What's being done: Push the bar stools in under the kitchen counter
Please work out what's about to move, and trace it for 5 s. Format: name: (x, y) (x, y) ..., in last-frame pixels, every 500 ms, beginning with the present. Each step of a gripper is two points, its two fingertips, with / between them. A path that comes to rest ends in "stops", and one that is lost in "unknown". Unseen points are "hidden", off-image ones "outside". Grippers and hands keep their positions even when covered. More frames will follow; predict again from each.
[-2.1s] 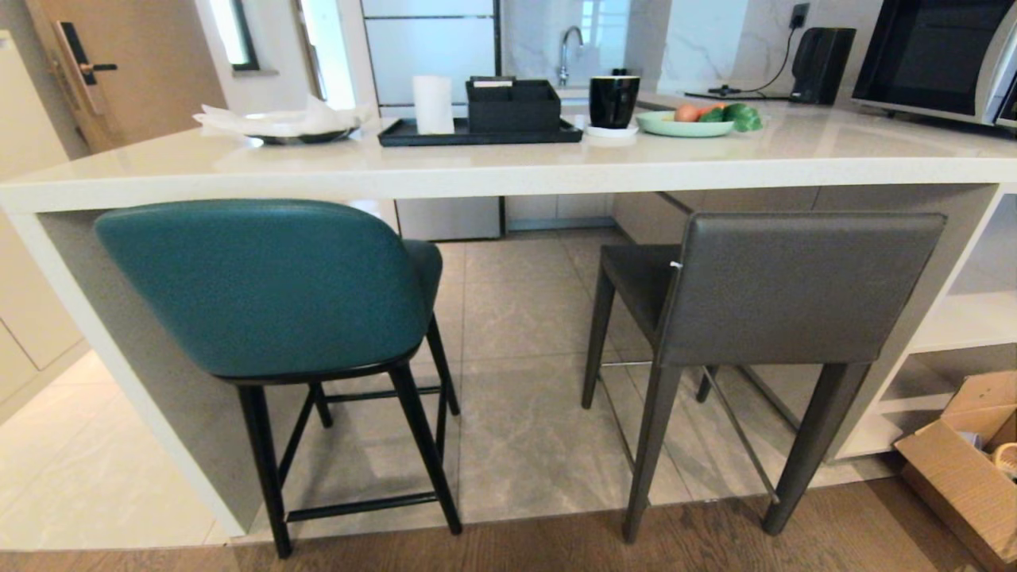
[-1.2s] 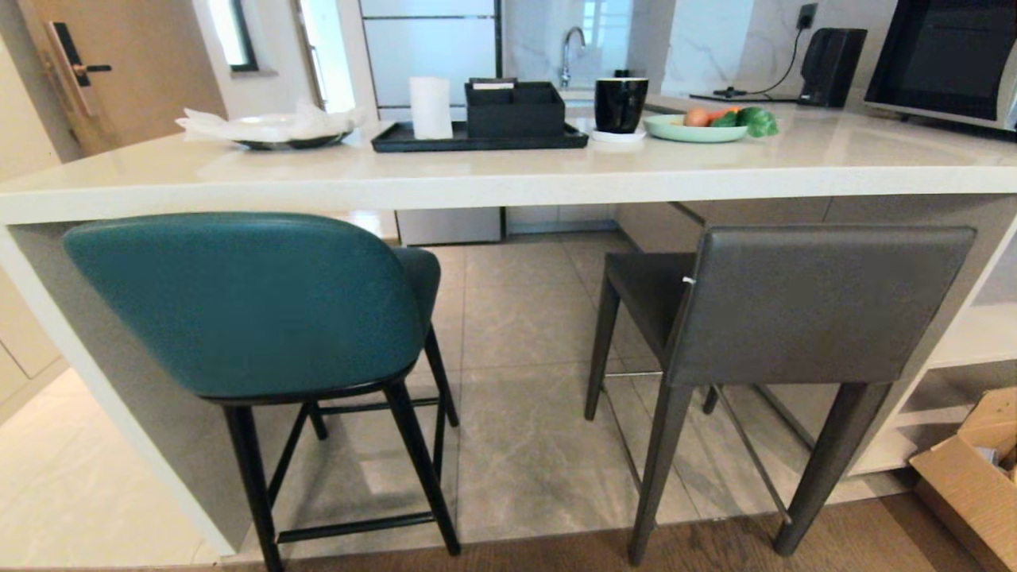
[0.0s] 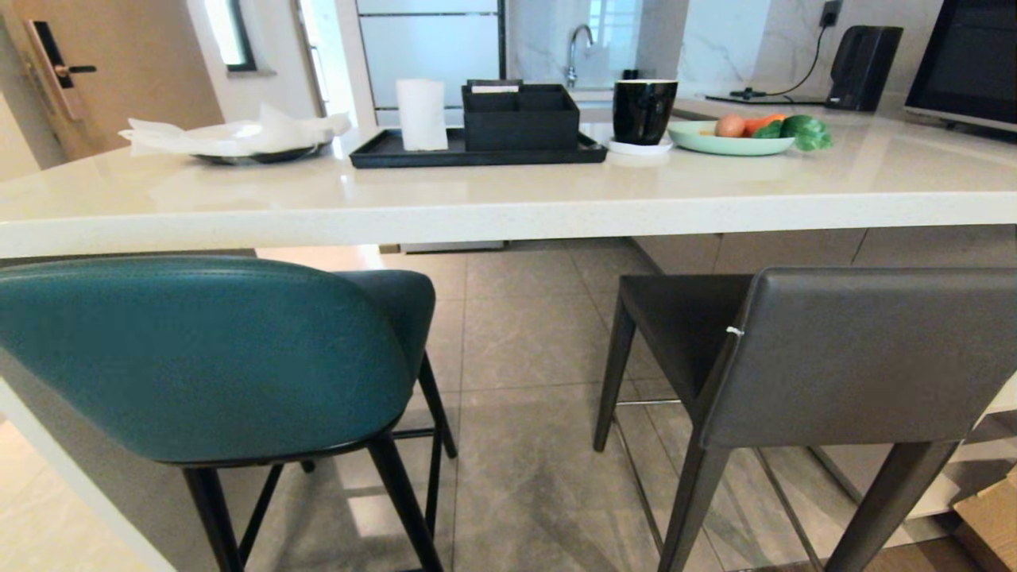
gray leather bar stool: (829, 392) (781, 394) (732, 396) (671, 397) (611, 397) (586, 397) (588, 400) (596, 421) (604, 439) stops

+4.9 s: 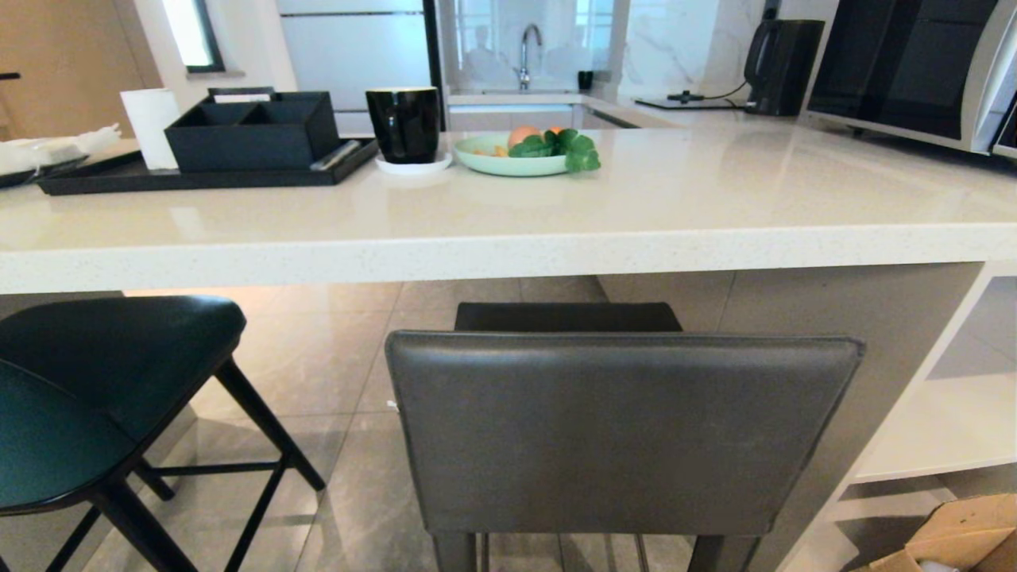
left gripper: outside outside (5, 542)/(13, 570) (192, 472)/(209, 552) (305, 420)/(335, 494) (368, 407)/(401, 473) (399, 398)/(436, 453) (419, 394)/(459, 441) (432, 403)/(472, 453) (453, 421)/(483, 459) (472, 440)/(493, 469)
right gripper: outside outside (1015, 469)/(996, 510) (970, 482)/(913, 536) (885, 436)/(850, 495) (845, 427)/(823, 477) (816, 417)/(793, 457) (794, 418)/(770, 459) (782, 414)/(754, 455) (764, 428)/(741, 459) (754, 436)/(738, 458)

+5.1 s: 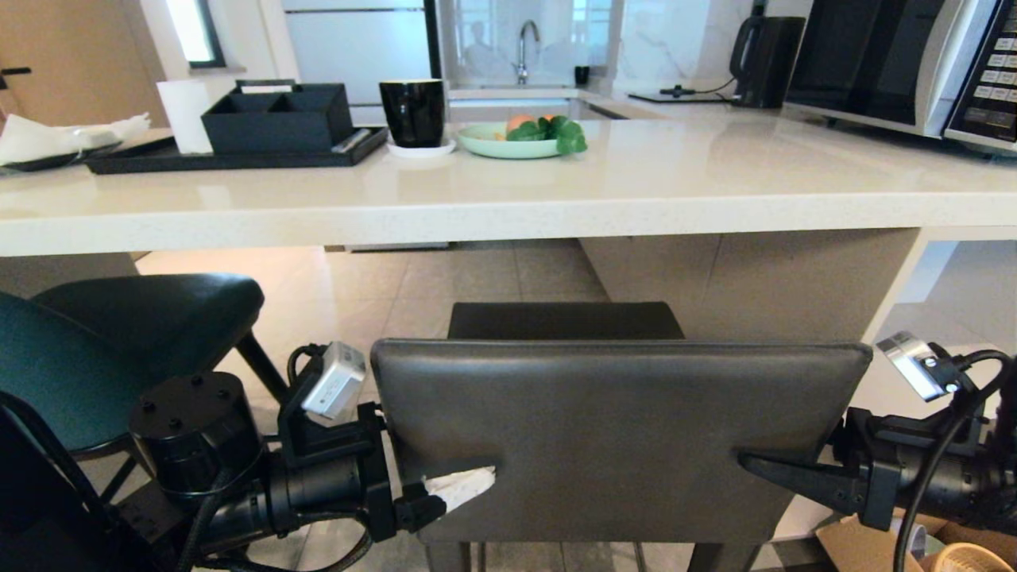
left gripper: (477, 445)/(496, 472) (475, 450)/(494, 478) (474, 453)/(493, 481) (473, 452)/(493, 482) (450, 438)/(481, 485) (414, 422)/(455, 486) (365, 406)/(410, 469) (273, 375)/(335, 426) (145, 365)/(242, 388) outside outside
right gripper: (752, 437)/(737, 458) (750, 437)/(735, 458) (750, 439)/(735, 460) (752, 442)/(737, 463) (761, 431)/(734, 462) (780, 413)/(740, 452) (836, 406)/(808, 450) (885, 421)/(898, 493) outside outside outside

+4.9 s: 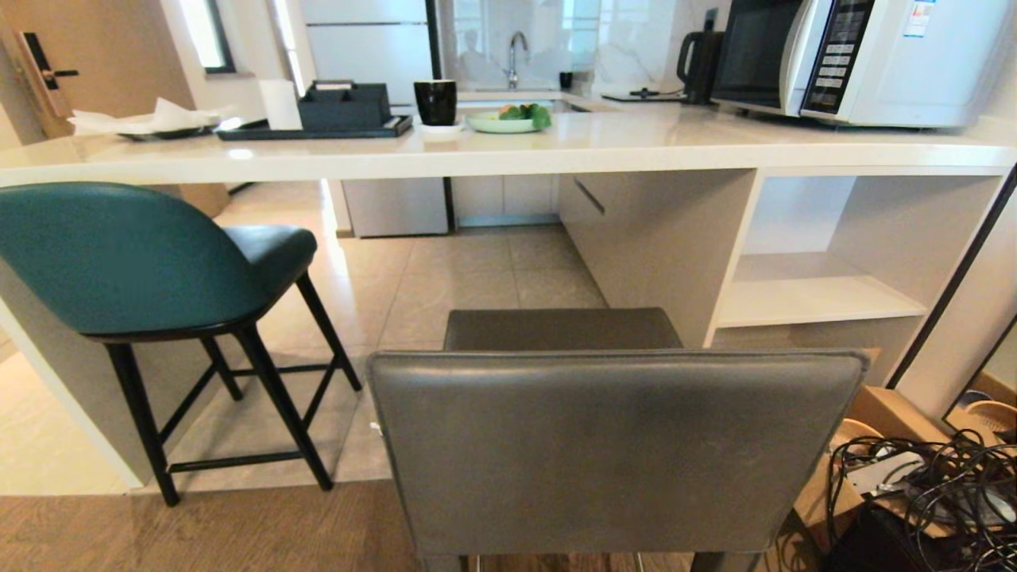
gray leather bar stool: (604, 450) (604, 450) (604, 450) (604, 450) (604, 450) (604, 450) (604, 450) (604, 450) (604, 450) (604, 447) (585, 424)

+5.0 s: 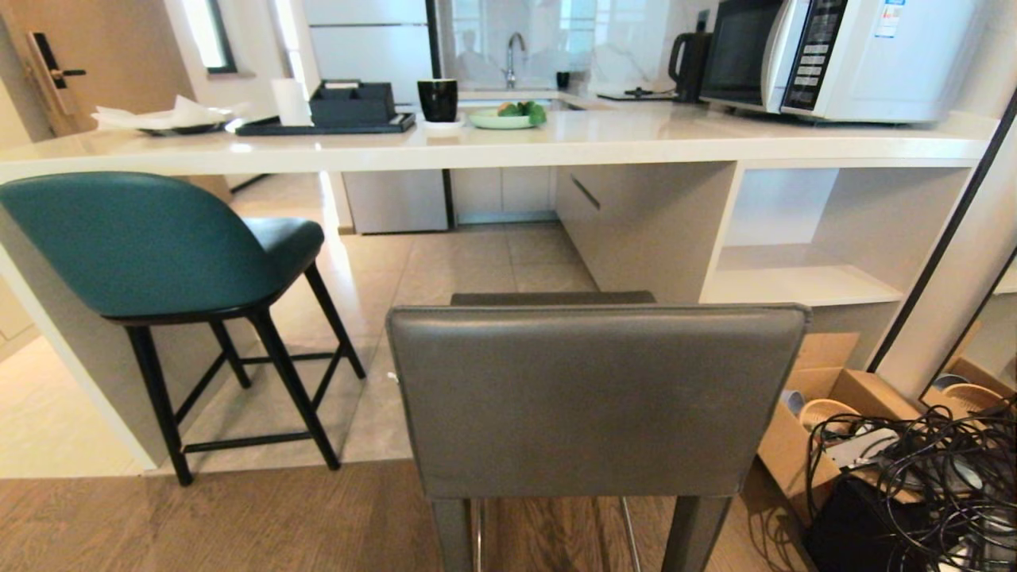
gray leather bar stool: (585, 424) (598, 426) (683, 426) (760, 425) (816, 424) (844, 421) (868, 415) (884, 410) (893, 409) (901, 414) (912, 431)

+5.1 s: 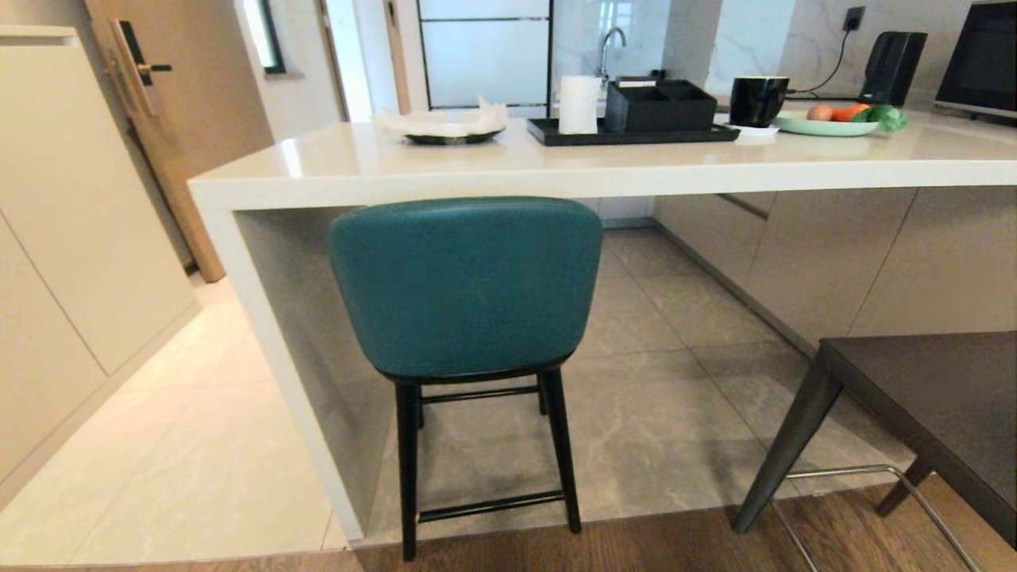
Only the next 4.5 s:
gray leather bar stool: (915, 435) (924, 458) (932, 482) stops
left gripper: outside outside outside outside outside outside outside outside (71, 440)/(159, 470) (174, 401)/(247, 432)
right gripper: outside outside outside outside outside outside outside outside (1008, 417)/(960, 460) (939, 387)/(873, 429)

